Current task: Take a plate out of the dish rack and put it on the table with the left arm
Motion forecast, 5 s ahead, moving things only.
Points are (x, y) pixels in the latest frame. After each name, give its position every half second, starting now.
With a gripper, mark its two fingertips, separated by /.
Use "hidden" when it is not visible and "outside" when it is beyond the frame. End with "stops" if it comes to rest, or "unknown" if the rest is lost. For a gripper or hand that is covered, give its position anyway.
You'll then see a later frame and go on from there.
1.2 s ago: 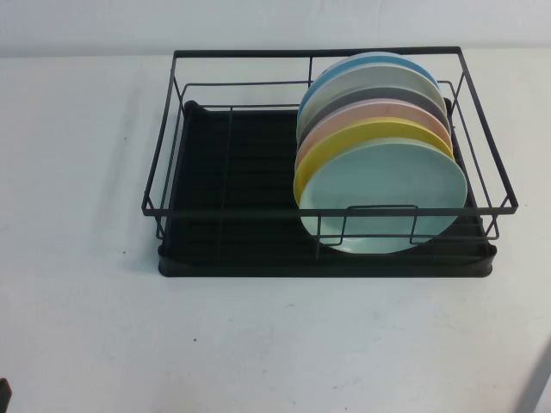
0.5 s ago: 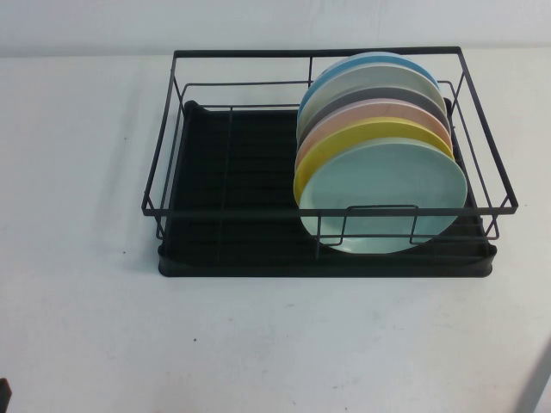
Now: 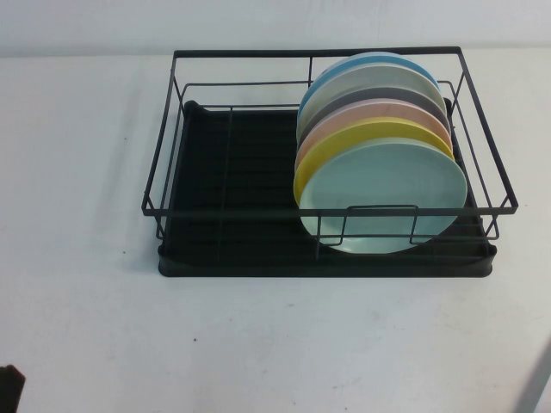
mint green plate: (383, 195) (383, 195) (383, 195) (383, 195) (383, 195) (383, 195) (392, 193) (403, 189) (414, 186) (366, 255) (303, 343)
robot's left gripper: (12, 378)/(12, 378) outside (3, 306)/(3, 306) (109, 132)/(109, 132) (267, 121)/(294, 155) (363, 128)/(388, 161) (372, 144)/(391, 171) (381, 123)/(386, 131) (381, 23)/(389, 28) (271, 316)/(277, 318) (227, 311)/(253, 319)

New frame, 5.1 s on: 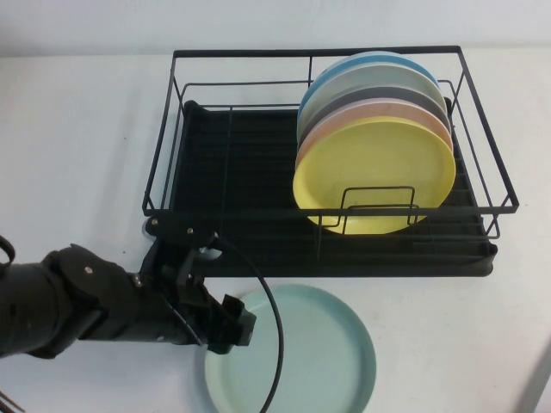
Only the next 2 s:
robot's left gripper: (220, 311)/(250, 324) (183, 243)/(187, 246) (107, 316)/(107, 317) (85, 336)/(86, 337) (16, 358)/(16, 358)

